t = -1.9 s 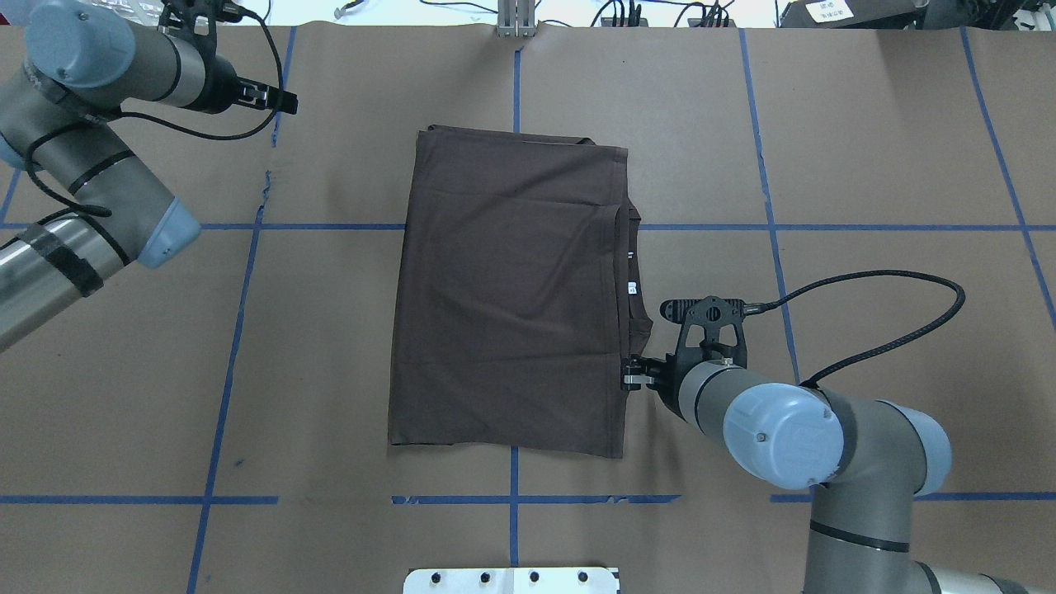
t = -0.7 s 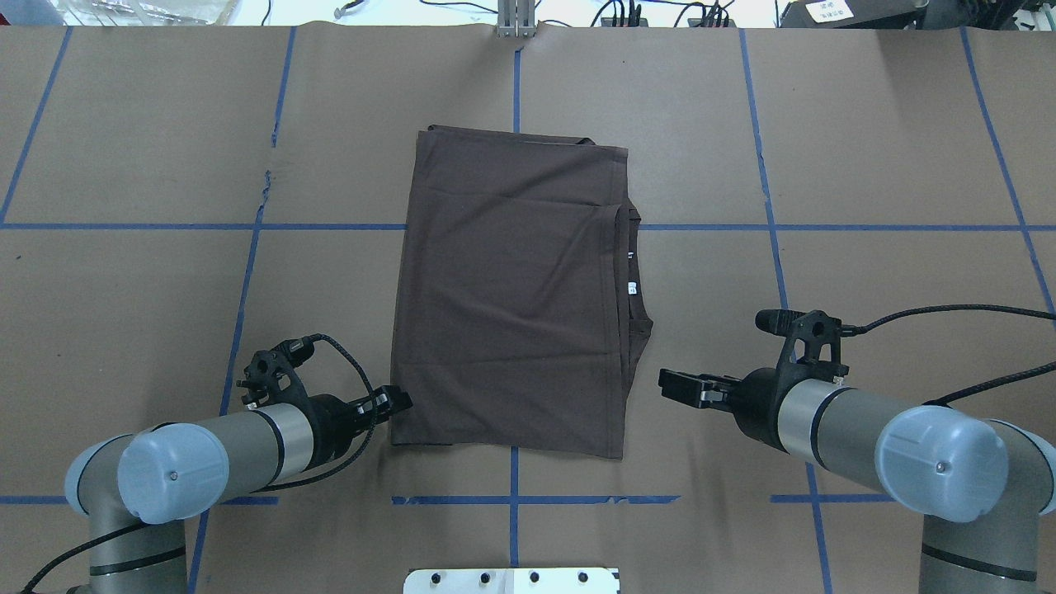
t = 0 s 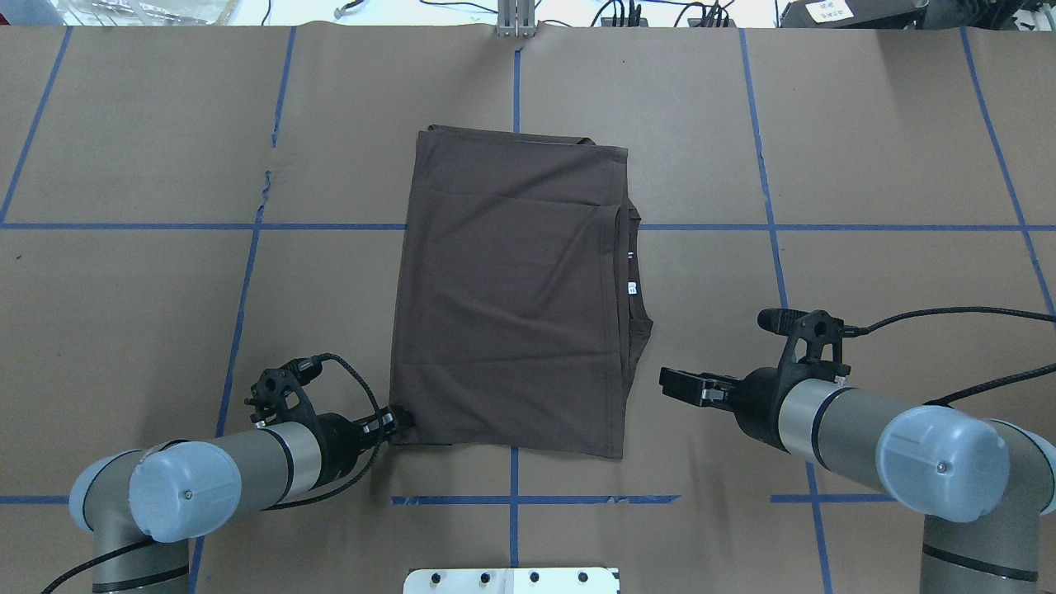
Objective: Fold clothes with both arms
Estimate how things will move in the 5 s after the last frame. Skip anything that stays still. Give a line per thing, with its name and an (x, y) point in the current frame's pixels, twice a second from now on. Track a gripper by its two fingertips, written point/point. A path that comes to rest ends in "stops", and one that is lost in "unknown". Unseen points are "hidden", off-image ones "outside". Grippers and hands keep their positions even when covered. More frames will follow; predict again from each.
robot's left gripper: (390, 429)/(412, 418) (399, 436)/(417, 427) (411, 435)/(412, 434) (415, 437)/(416, 437) stops
robot's right gripper: (663, 375)/(721, 382) (663, 375)/(720, 382) (655, 370)/(711, 383) (598, 369)/(648, 393) (582, 391)/(633, 414) (583, 397)/(626, 416) (585, 409)/(629, 428) (579, 411)/(621, 429) (577, 416)/(616, 432) (589, 421)/(601, 426) (587, 413)/(590, 415)

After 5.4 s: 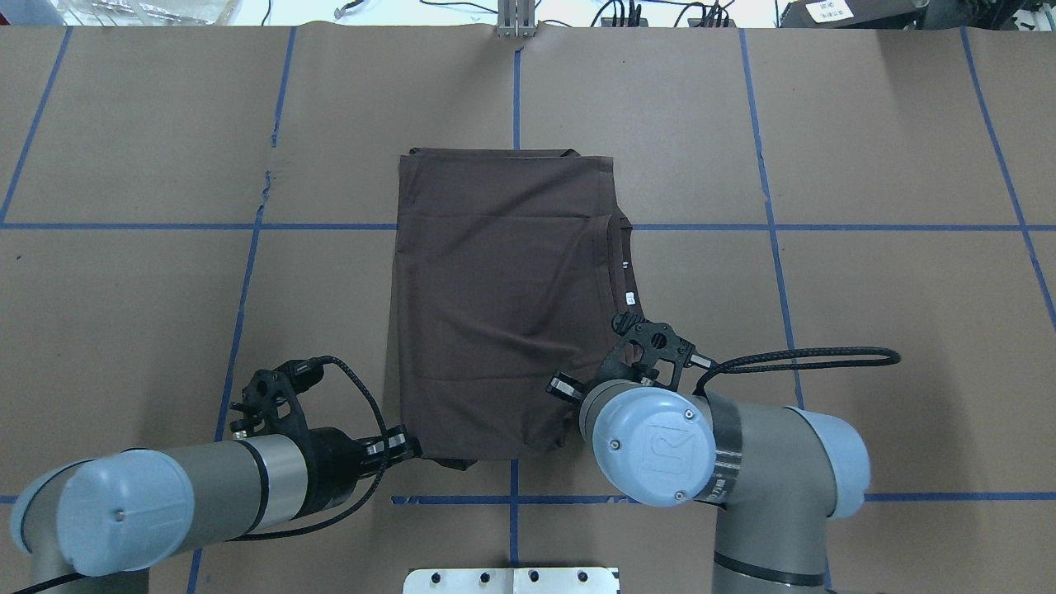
robot's left gripper: (418, 447)/(419, 446) (394, 466)/(396, 466) (403, 409)/(404, 409) (409, 300)/(410, 299) (413, 239)/(414, 239) (414, 236)/(415, 236) (388, 239)/(420, 234) (354, 229)/(411, 226) (353, 229)/(411, 226) (353, 230)/(410, 227) (371, 238)/(428, 233)
robot's right gripper: (588, 400)/(591, 402) (611, 435)/(614, 437) (614, 399)/(617, 401) (595, 321)/(599, 323) (578, 278)/(581, 279) (574, 273)/(577, 275) (560, 262)/(589, 274) (522, 272)/(582, 292) (535, 274)/(593, 284) (576, 225)/(631, 232) (601, 147)/(659, 156)

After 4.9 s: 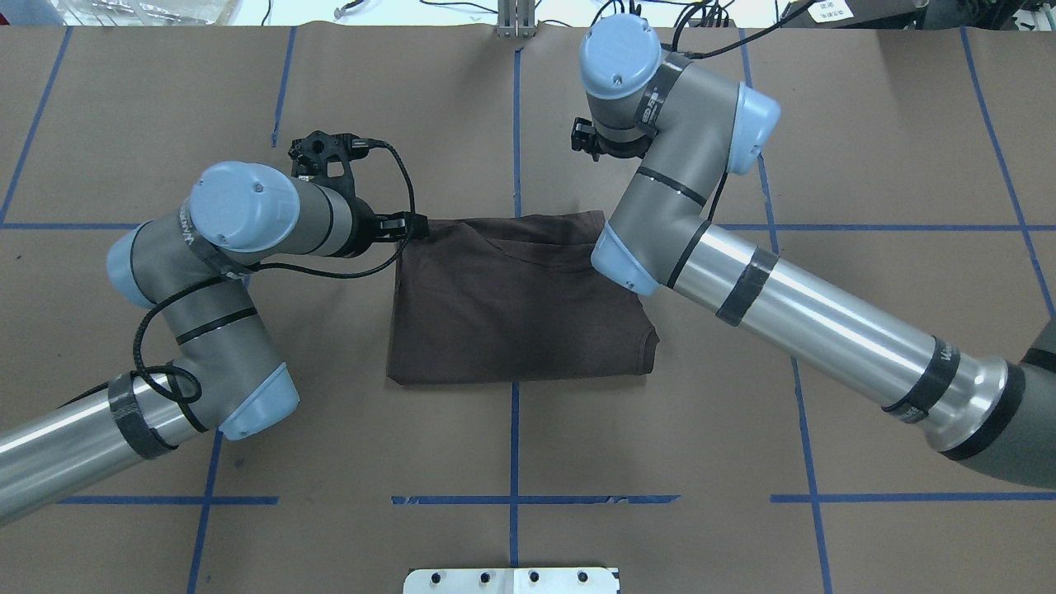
robot's left gripper: (362, 236)/(419, 232) (387, 245)/(444, 239) (368, 236)/(424, 233) (291, 188)/(348, 194) (247, 152)/(306, 164) (52, 116)/(121, 142) outside outside outside outside outside
robot's right gripper: (599, 159)/(656, 168) (606, 141)/(666, 150) (616, 147)/(676, 156) (625, 154)/(684, 164) (656, 159)/(717, 165) (865, 166)/(935, 159) outside outside outside outside outside

